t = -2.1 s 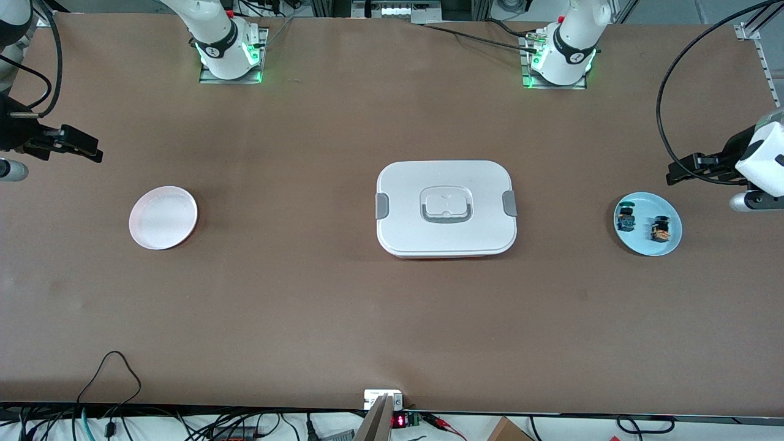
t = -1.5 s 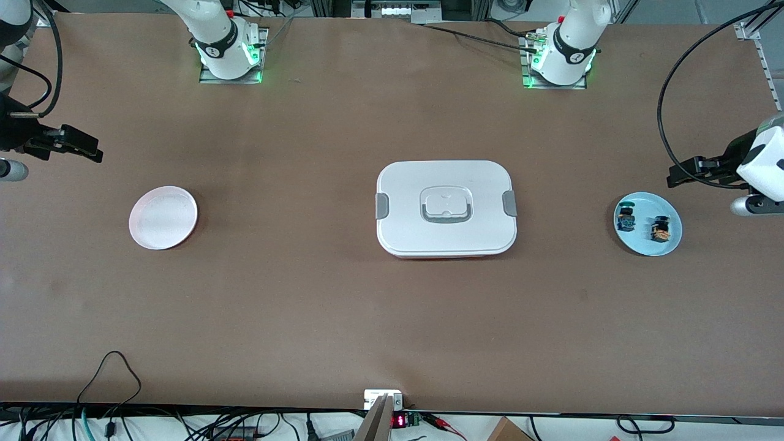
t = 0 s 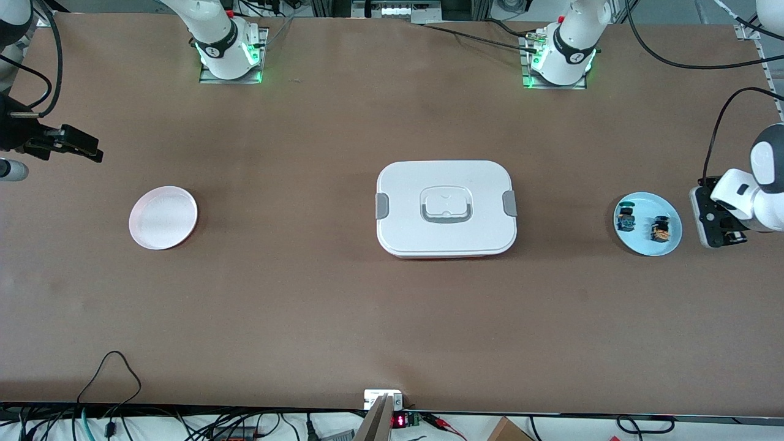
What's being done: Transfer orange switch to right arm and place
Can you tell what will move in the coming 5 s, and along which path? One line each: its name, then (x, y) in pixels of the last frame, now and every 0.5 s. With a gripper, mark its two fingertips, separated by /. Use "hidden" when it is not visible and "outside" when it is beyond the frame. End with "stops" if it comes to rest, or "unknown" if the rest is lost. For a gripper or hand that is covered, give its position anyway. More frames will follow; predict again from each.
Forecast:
orange switch: (660, 229) (660, 229) (660, 229) (660, 229) (660, 229) (660, 229) (659, 229) (658, 228) (644, 218) (535, 199) (393, 182)
robot's left gripper: (695, 195)/(705, 231) (683, 201)/(681, 235) (671, 204)/(667, 235) (664, 209)/(660, 239) (665, 211)/(661, 241) (663, 214)/(659, 244) (664, 218)/(661, 242) (658, 218)/(656, 241) (654, 205)/(650, 231) (543, 183)/(533, 212) (394, 164)/(386, 197)
robot's right gripper: (51, 156)/(99, 158) (51, 156)/(99, 158) (53, 156)/(100, 158) (53, 156)/(100, 158) (53, 156)/(100, 158) (53, 156)/(100, 158) (53, 156)/(100, 158) (53, 156)/(100, 158) (52, 156)/(100, 158) (51, 156)/(99, 158) (93, 155)/(131, 154)

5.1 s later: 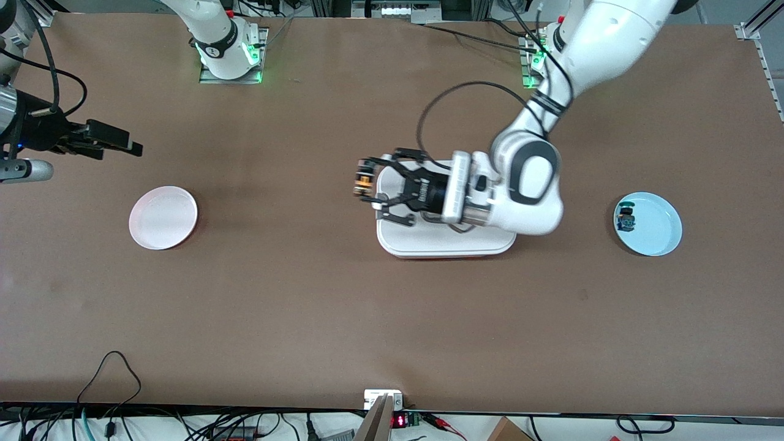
orange switch: (364, 179) (287, 154) (269, 147) (269, 147) (269, 148) (270, 148) (270, 148) (270, 148) (266, 152) (254, 156) (232, 154)
robot's left gripper: (367, 162)/(360, 196) (281, 137)/(282, 172) (269, 133)/(271, 168) (268, 131)/(270, 166) (269, 133)/(271, 168) (269, 133)/(272, 169) (269, 134)/(272, 169) (269, 133)/(271, 169) (285, 141)/(289, 190) (423, 194)/(419, 242) (540, 227)/(540, 271)
robot's right gripper: (106, 155)/(141, 152) (165, 154)/(185, 148) (215, 154)/(209, 154) (248, 152)/(237, 154) (263, 155)/(251, 156) (275, 153)/(264, 154) (279, 150)/(274, 149) (279, 150)/(274, 149) (279, 151)/(272, 150) (264, 156)/(256, 155) (239, 154)/(234, 152)

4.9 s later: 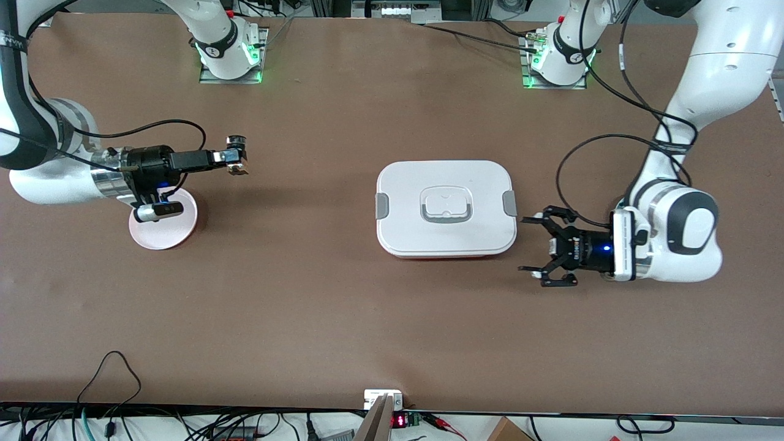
orange switch: (236, 156) (220, 148) (178, 164) (156, 187) (149, 206) (153, 212) (160, 213) stops
robot's left gripper: (521, 222)/(520, 267) (635, 251)/(643, 294) (726, 239)/(743, 285) (725, 191)/(766, 234) (671, 180)/(720, 205) (653, 162)/(702, 179) (645, 160)/(694, 169) (663, 162)/(711, 168) (663, 166)/(710, 172) (669, 167)/(717, 173) (670, 170)/(719, 177)
robot's right gripper: (245, 155)/(239, 154) (225, 151)/(226, 146) (179, 171)/(187, 161) (145, 199)/(153, 186) (143, 216)/(149, 203) (150, 223)/(155, 209) (158, 221)/(164, 208) (160, 221)/(165, 208) (147, 228)/(162, 200) (126, 231)/(149, 201) (116, 206)/(150, 190)

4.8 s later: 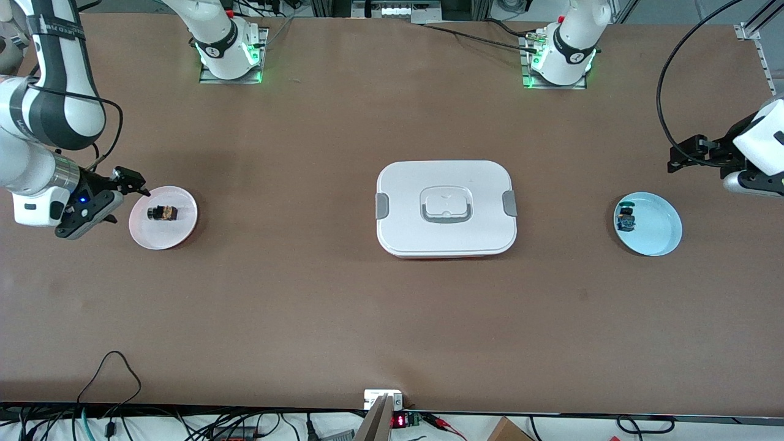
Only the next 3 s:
robot's right gripper: (116, 218)/(146, 194) (111, 189)/(148, 184) (85, 176)/(126, 175) (59, 178)/(106, 180) (60, 179)/(107, 182) (53, 177)/(102, 180) (47, 159)/(96, 162)

